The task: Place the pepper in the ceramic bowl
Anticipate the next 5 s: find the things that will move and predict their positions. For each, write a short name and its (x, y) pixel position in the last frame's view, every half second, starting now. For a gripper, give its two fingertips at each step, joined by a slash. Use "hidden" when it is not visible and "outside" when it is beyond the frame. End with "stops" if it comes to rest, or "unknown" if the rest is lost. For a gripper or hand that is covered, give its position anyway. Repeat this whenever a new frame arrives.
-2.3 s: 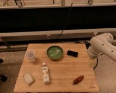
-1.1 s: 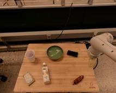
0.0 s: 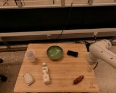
robot's right gripper: (88, 71)/(84, 58) (88, 74)/(83, 60) (87, 77)/(81, 63) (86, 79)/(79, 66) (85, 81)/(77, 68) (85, 82)/(77, 69) (86, 83)/(77, 70) (86, 83)/(77, 71) (86, 83)/(76, 72) (86, 83)/(76, 72) (85, 84)/(75, 73)

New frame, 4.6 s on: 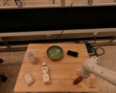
red pepper: (78, 80) (78, 80) (78, 80) (78, 79) (78, 78) (78, 77) (77, 74) (75, 70) (73, 67) (71, 64) (67, 60)
robot's right gripper: (85, 83)/(76, 72) (85, 84)/(75, 73) (84, 84)/(75, 74) (82, 82)/(76, 76) (79, 78)/(79, 78) (79, 76)/(78, 75) (78, 73)/(77, 72) (76, 69)/(75, 69) (74, 66)/(73, 66) (72, 63)/(71, 62) (68, 59)/(68, 59)

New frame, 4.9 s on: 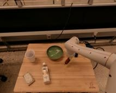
red pepper: (68, 60) (63, 57) (60, 54) (59, 53) (59, 52) (59, 52) (58, 51) (58, 51) (58, 51) stops
robot's right gripper: (69, 60)/(68, 59) (64, 56)/(63, 56) (61, 54)/(60, 53) (60, 52)/(60, 52) (60, 52)/(59, 52) (61, 53)/(57, 50) (60, 51)/(58, 51) (59, 51)/(58, 50) (60, 51)/(58, 50) stops

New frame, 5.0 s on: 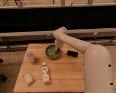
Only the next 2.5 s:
robot's right gripper: (59, 50)/(58, 50) (59, 50)/(58, 50) (60, 50)/(57, 49) (60, 50)/(56, 49) (60, 50)/(56, 48) (61, 50)/(55, 48)

